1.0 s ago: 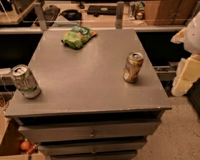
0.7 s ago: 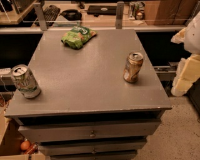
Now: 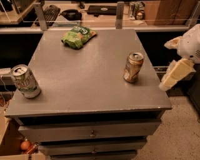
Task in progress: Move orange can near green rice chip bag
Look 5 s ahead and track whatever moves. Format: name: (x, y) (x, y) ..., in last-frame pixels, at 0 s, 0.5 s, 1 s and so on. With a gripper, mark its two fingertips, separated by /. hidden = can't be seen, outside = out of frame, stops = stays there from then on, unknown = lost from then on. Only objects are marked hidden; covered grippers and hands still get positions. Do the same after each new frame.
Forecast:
orange can: (133, 67) (133, 67) (133, 67) (133, 66) (132, 64) (136, 55) (135, 54) (124, 42) (113, 30) (105, 28) (97, 27)
white robot gripper with yellow fingers: (162, 88)/(165, 45) (148, 83)/(154, 47) (134, 79)/(141, 47) (125, 75)/(132, 52) (123, 70)/(129, 54) (127, 60)/(132, 45) (127, 59)/(132, 43) (116, 46)/(122, 32) (106, 33)/(111, 20) (97, 31)/(103, 20) (89, 29)/(94, 20)

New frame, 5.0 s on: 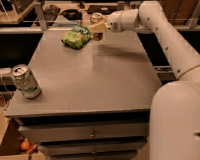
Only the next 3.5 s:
orange can: (97, 27) (93, 32) (91, 34) (91, 34) stops
white robot gripper with yellow fingers: (89, 29)/(94, 20) (86, 33)/(91, 24) (83, 35)/(89, 26) (81, 37)/(89, 26) (79, 39)/(88, 26) (85, 39)/(96, 24) (92, 38)/(103, 22) (116, 36)/(129, 13)

